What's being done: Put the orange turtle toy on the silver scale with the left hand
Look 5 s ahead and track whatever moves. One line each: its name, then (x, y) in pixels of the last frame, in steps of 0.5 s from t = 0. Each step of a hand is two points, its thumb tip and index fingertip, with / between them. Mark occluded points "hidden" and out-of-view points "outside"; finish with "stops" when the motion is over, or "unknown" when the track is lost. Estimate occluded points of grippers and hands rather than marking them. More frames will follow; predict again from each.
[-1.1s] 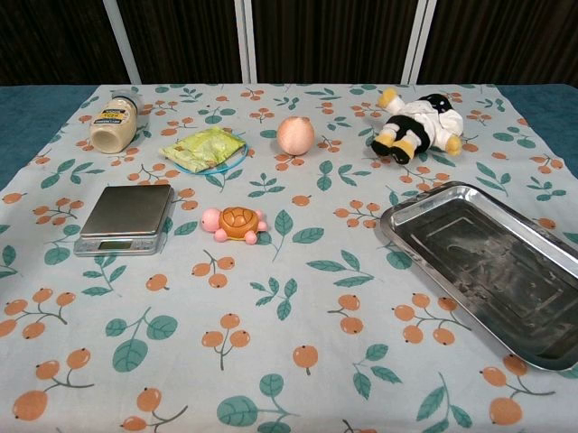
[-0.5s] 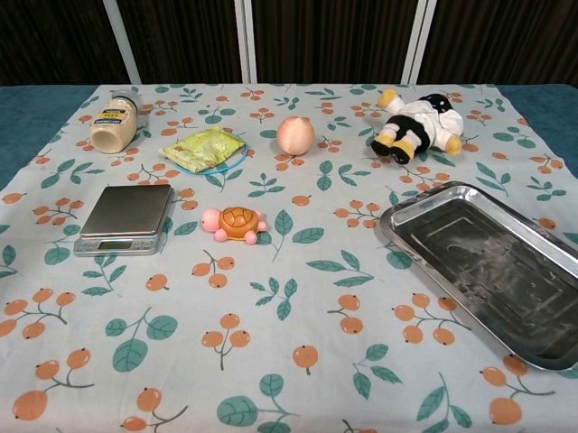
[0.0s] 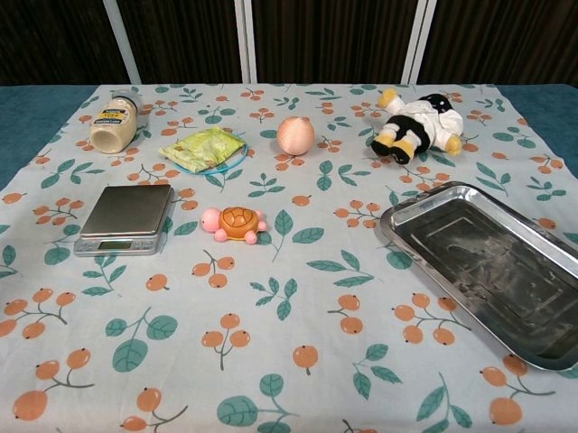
left robot hand: outside outside (0, 256)/(42, 195) (0, 289)/(70, 233) (0, 291)/(76, 236) (0, 294)/(80, 240) (0, 296)/(83, 242) stops

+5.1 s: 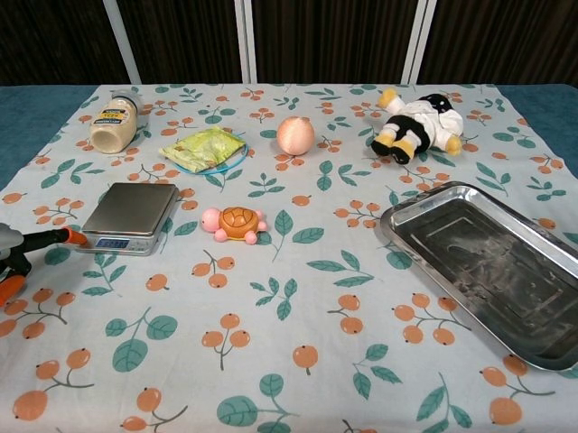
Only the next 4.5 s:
orange and pink turtle toy: (234, 225) (234, 225) (234, 225) (234, 225) (235, 225) (235, 217) (223, 196) (140, 175) (104, 199) (111, 207)
left robot hand: (0, 299)/(86, 242) (18, 254)/(95, 174) (115, 217)/(176, 122) (190, 215)/(243, 141) (217, 232)/(264, 176) (226, 231)/(269, 188) (223, 210)/(257, 174) (138, 187)/(173, 150) (99, 209)/(139, 169) (109, 217)/(157, 162)

